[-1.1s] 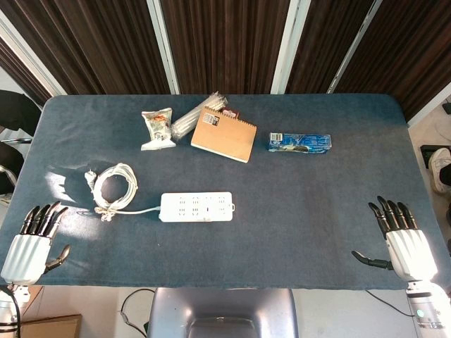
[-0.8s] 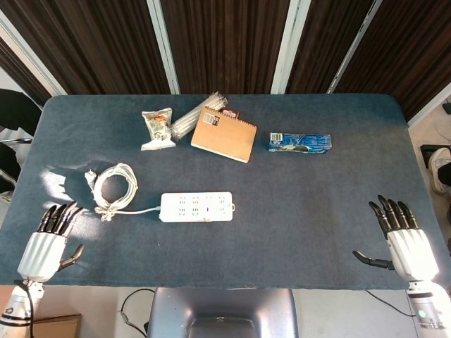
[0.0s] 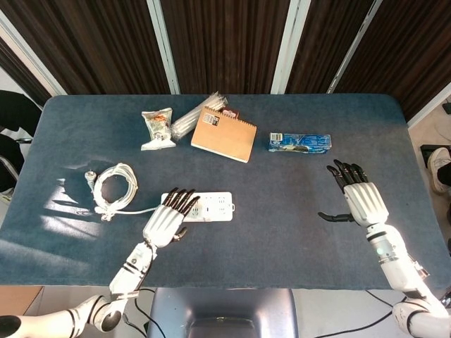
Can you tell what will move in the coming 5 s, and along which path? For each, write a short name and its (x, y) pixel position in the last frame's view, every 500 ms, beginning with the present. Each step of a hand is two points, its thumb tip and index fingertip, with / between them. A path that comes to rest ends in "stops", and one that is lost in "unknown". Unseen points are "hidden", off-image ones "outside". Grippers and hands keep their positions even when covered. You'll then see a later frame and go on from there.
white charger plug: (204, 207) (204, 207) (204, 207) hidden (206, 209) (205, 210) (207, 213) (206, 214) (197, 214) (162, 216) (106, 220)
left robot hand: (186, 227)/(199, 196) (202, 225)/(216, 194) (207, 223)/(219, 191) (210, 222)/(219, 194) (210, 221)/(217, 200) (209, 222)/(216, 202) (211, 224)/(217, 205) (211, 225)/(218, 206) (204, 224)/(211, 204) (170, 225)/(175, 201) (116, 232)/(116, 200)
right robot hand: (318, 213)/(327, 166) (316, 204)/(327, 158) (315, 203)/(325, 157) (313, 203)/(322, 158) (305, 206)/(306, 166) (277, 218)/(260, 196) (252, 232)/(231, 216) (248, 233)/(227, 217) (249, 228)/(229, 210) (267, 220)/(250, 195) (301, 218)/(292, 182)

